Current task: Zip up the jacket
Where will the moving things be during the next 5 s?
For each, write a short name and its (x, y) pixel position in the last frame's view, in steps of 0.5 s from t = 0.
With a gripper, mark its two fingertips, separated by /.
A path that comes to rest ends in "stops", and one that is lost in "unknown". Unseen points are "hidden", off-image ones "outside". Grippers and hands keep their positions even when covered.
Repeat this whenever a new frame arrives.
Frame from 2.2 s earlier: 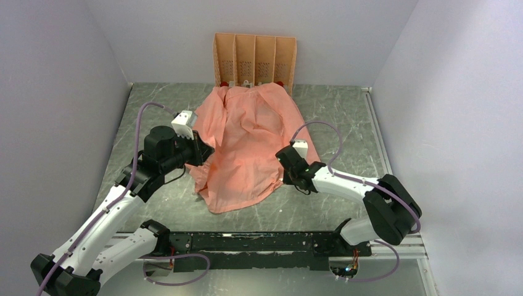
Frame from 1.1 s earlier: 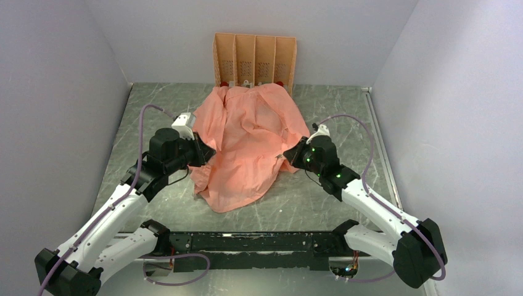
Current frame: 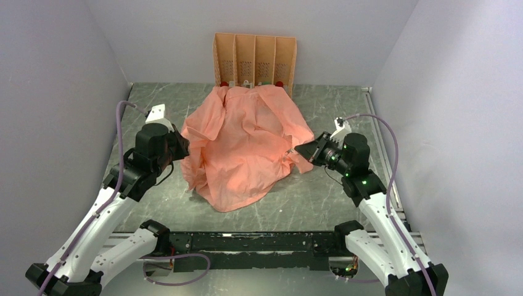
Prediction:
robot's left gripper: (186, 141)/(187, 141) (210, 140)/(211, 140) (213, 138)/(214, 138) (215, 139)/(216, 139) (216, 136)/(216, 137) (215, 135)/(216, 136) (214, 135)/(214, 135) (216, 134)/(216, 135) (222, 141)/(223, 142) (224, 141)/(225, 142) (222, 137)/(223, 138)
robot's right gripper: (296, 147)/(296, 147) (282, 140)/(282, 140) (274, 135)/(274, 135) (262, 144)/(262, 144) (264, 136)/(264, 136) (277, 116)/(277, 116) (266, 120)/(266, 120) (260, 125)/(260, 125) (252, 140)/(252, 140) (246, 147)/(246, 147) (241, 141)/(241, 141)

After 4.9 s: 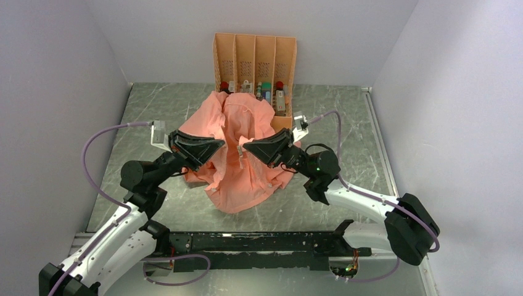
robot's right gripper: (244, 143)/(244, 143) (237, 141)/(237, 141) (234, 142)/(234, 142) (233, 141)/(233, 141) (233, 141)/(233, 141) (232, 141)/(232, 141) (232, 142)/(232, 142) (232, 141)/(232, 140) stops

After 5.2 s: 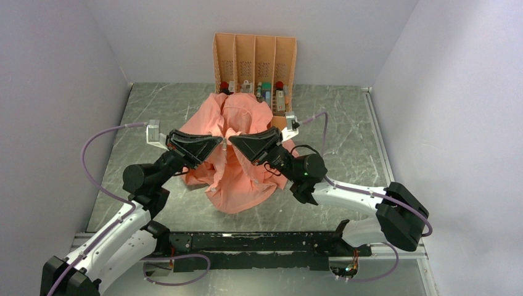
robot's left gripper: (220, 135)/(220, 136) (221, 136)/(221, 136) (224, 140)/(224, 141) (232, 146)/(232, 147) (234, 151)/(234, 152) (237, 159)/(237, 159) (239, 164)/(239, 164) stops
robot's right gripper: (230, 136)/(230, 136) (231, 134)/(231, 134) (232, 134)/(232, 133) (236, 134)/(236, 134) (236, 136)/(236, 136) (239, 145)/(240, 144) (243, 154)/(251, 152) (251, 173)/(260, 168) (247, 178)/(255, 171) (244, 178)/(248, 172) (241, 180)/(242, 177)

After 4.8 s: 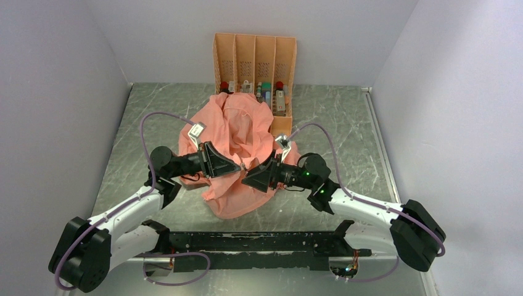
robot's left gripper: (240, 167)/(240, 168) (240, 167)/(240, 168) (241, 172)/(241, 172) (247, 183)/(247, 183) (248, 195)/(248, 195) (247, 205)/(248, 206) (239, 183)/(244, 187) (239, 161)/(252, 170) (245, 148)/(258, 156) (249, 143)/(259, 150) (253, 151)/(253, 151)
robot's right gripper: (242, 180)/(244, 174) (243, 178)/(243, 178) (243, 172)/(243, 172) (242, 164)/(242, 164) (245, 147)/(245, 147) (248, 126)/(248, 126) (254, 119)/(254, 119) (251, 123)/(251, 123) (247, 130)/(248, 129) (241, 137)/(241, 137) (240, 134)/(240, 134)

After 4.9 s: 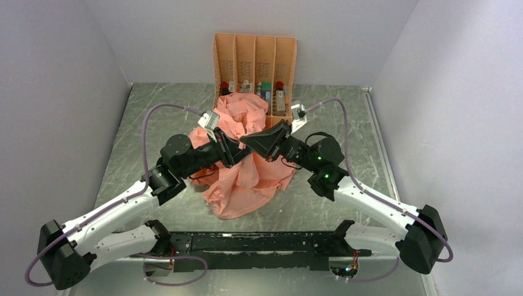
salmon pink jacket: (242, 157) (241, 157) (240, 159) (245, 155) (244, 161) (244, 166) (244, 167) (244, 170) (244, 172) (244, 171) (240, 158)
robot's left gripper: (253, 146)/(254, 147) (252, 163)/(252, 163) (246, 182)/(246, 182) (243, 185)/(245, 185) (230, 154)/(241, 160) (229, 140)/(246, 150) (237, 139)/(249, 147) (248, 150)/(248, 151) (247, 157)/(247, 158) (243, 154)/(244, 154) (239, 129)/(240, 130)
robot's right gripper: (241, 137)/(241, 137) (239, 130)/(239, 130) (243, 110)/(244, 110) (259, 85)/(259, 85) (250, 103)/(250, 103) (242, 117)/(242, 117) (238, 123)/(238, 123) (240, 118)/(240, 118) (244, 116)/(244, 116) (244, 115)/(247, 113) (262, 112)/(273, 108)

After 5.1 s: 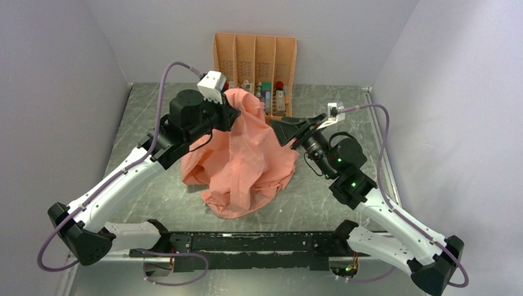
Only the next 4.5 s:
salmon pink jacket: (239, 155) (244, 169) stops
robot's left gripper: (239, 111)/(240, 112) (239, 156)/(240, 156) (242, 146)/(248, 147) (223, 115)/(246, 118) (183, 108)/(209, 112) (168, 134)/(191, 135) (158, 138)/(179, 137) (161, 138)/(182, 139) (161, 146)/(183, 147) (156, 142)/(178, 142)
robot's right gripper: (271, 119)/(283, 116) (286, 135)/(300, 134) (289, 138)/(305, 138) (297, 131)/(318, 133) (303, 128)/(329, 129) (317, 136)/(341, 137) (320, 139)/(342, 141) stops

